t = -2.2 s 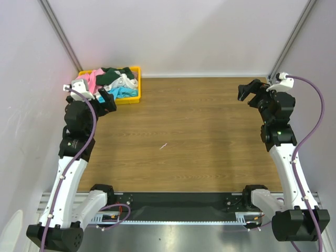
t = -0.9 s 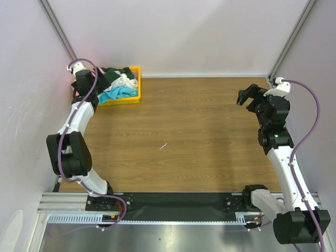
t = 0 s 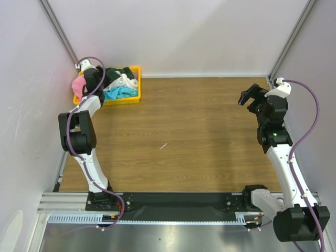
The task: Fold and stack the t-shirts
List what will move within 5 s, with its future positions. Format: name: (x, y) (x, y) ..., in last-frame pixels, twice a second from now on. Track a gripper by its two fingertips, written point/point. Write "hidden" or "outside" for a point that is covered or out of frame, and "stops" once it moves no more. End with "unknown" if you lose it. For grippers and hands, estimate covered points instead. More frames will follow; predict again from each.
white and green printed t-shirt: (117, 79) (114, 77) (120, 56) (146, 95) (172, 135) (179, 146) (179, 147) (179, 148) (179, 148) (179, 149) (178, 134)
robot's left gripper: (103, 80)/(109, 76) (104, 65)/(104, 65) (106, 15)/(106, 15) (139, 27)/(139, 27) (180, 71)/(180, 71) (193, 95)/(193, 95) (183, 93)/(183, 93) (181, 96)/(181, 96) (178, 96)/(178, 96) (174, 97)/(174, 97) (154, 86)/(154, 86)
robot's right gripper: (243, 92)/(261, 100) (243, 92)/(261, 100) (236, 92)/(253, 99) (236, 90)/(253, 97) (236, 95)/(253, 101) (227, 110)/(242, 116) (204, 125)/(218, 129) (201, 120)/(211, 124) (200, 119)/(207, 121) (203, 120)/(203, 120) (210, 98)/(210, 98)

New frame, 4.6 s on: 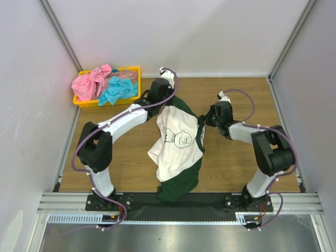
white and green printed t-shirt: (178, 149) (178, 129) (180, 122) (193, 129) (201, 138) (205, 139) stops
robot's left gripper: (171, 96)/(171, 96) (147, 79)/(147, 79) (137, 75)/(137, 75) (171, 94)/(171, 94) (168, 96)/(184, 102) (155, 122)/(167, 125) (172, 133)/(181, 137) (170, 136)/(178, 139) (170, 136)/(170, 136) (170, 135)/(176, 138) (174, 138)/(174, 138)
robot's right gripper: (204, 118)/(204, 118) (213, 95)/(213, 95) (221, 90)/(221, 90) (245, 105)/(245, 105) (255, 117)/(255, 117) (258, 118)/(258, 118) (258, 118)/(258, 118) (258, 119)/(258, 119) stops

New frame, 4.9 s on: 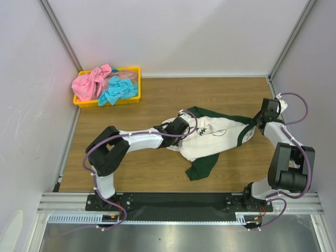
white and green printed t-shirt: (206, 139) (206, 139) (203, 138) (203, 138) (203, 138) (203, 138) (203, 138) (203, 138) (197, 136) stops
robot's left gripper: (174, 138)/(174, 139) (164, 130)/(164, 130) (141, 123)/(141, 123) (137, 121)/(149, 122) (134, 128)/(150, 125) (136, 130)/(148, 126) (141, 129)/(148, 126) (145, 127)/(145, 127) (135, 107)/(135, 107) (132, 111)/(132, 111) (132, 111)/(132, 111)
robot's right gripper: (258, 121)/(258, 121) (258, 121)/(258, 121) (258, 121)/(258, 121) (254, 116)/(258, 119) (234, 105)/(250, 111) (210, 113)/(224, 116) (208, 110)/(222, 113) (207, 111)/(220, 114) (204, 111)/(216, 114) (176, 132)/(189, 128) (178, 139)/(190, 135)

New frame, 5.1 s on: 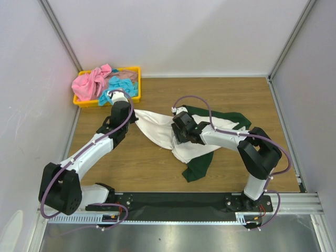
white and green printed t-shirt: (195, 135) (195, 135) (194, 136) (193, 137) (192, 137) (192, 138) (192, 138) (192, 138) (191, 140) (190, 142) (190, 144)
robot's left gripper: (132, 112)/(132, 112) (129, 111)/(129, 111) (129, 111)/(129, 111) (128, 120)/(128, 120) (126, 147)/(126, 147) (127, 152)/(127, 152) (126, 151)/(126, 151) (124, 141)/(124, 141) (122, 131)/(122, 131) (125, 131)/(125, 131) (125, 131)/(125, 131)
robot's right gripper: (179, 138)/(186, 136) (200, 136)/(200, 136) (184, 130)/(197, 128) (188, 121)/(202, 121) (209, 107)/(222, 112) (204, 108)/(218, 111) (215, 114)/(220, 115) (223, 109)/(223, 109) (222, 148)/(224, 149) (212, 126)/(227, 132) (211, 130)/(223, 135)

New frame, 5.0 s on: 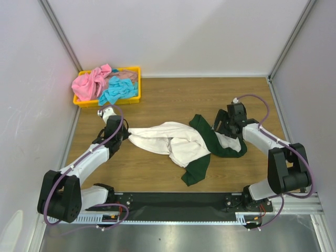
white and green printed t-shirt: (190, 144) (190, 144) (190, 144) (190, 143) (188, 135) (183, 140) (182, 143) (183, 143) (183, 143) (183, 141) (183, 139)
robot's left gripper: (125, 131)/(125, 131) (125, 131)/(125, 131) (125, 131)/(125, 131) (124, 129)/(124, 129) (120, 108)/(120, 108) (121, 117)/(121, 117) (121, 121)/(121, 121) stops
robot's right gripper: (212, 129)/(224, 134) (208, 133)/(215, 136) (209, 134)/(219, 138) (212, 131)/(212, 131) (216, 101)/(216, 101) (184, 138)/(184, 138) (184, 143)/(196, 139) (201, 118)/(214, 120) (187, 130)/(196, 132) (188, 132)/(188, 132) (175, 104)/(175, 104)

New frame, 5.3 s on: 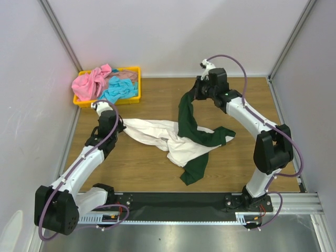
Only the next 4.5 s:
white and green printed t-shirt: (183, 138) (183, 140) (182, 142) (182, 143) (182, 143) (182, 143) (184, 138) (177, 121) (172, 96) (166, 85)
robot's left gripper: (118, 121)/(118, 121) (119, 122)/(119, 122) (120, 124)/(120, 124) (121, 124)/(121, 124) (121, 124)/(121, 124) (121, 125)/(121, 125) (121, 121)/(121, 121) (112, 97)/(112, 97) (92, 73)/(92, 73) (72, 63)/(72, 63)
robot's right gripper: (189, 93)/(189, 93) (173, 106)/(173, 106) (177, 111)/(189, 108) (188, 130)/(198, 124) (186, 130)/(192, 126) (187, 130)/(189, 128) (192, 111)/(192, 111) (213, 80)/(213, 80) (237, 47)/(237, 47) (254, 26)/(254, 26)

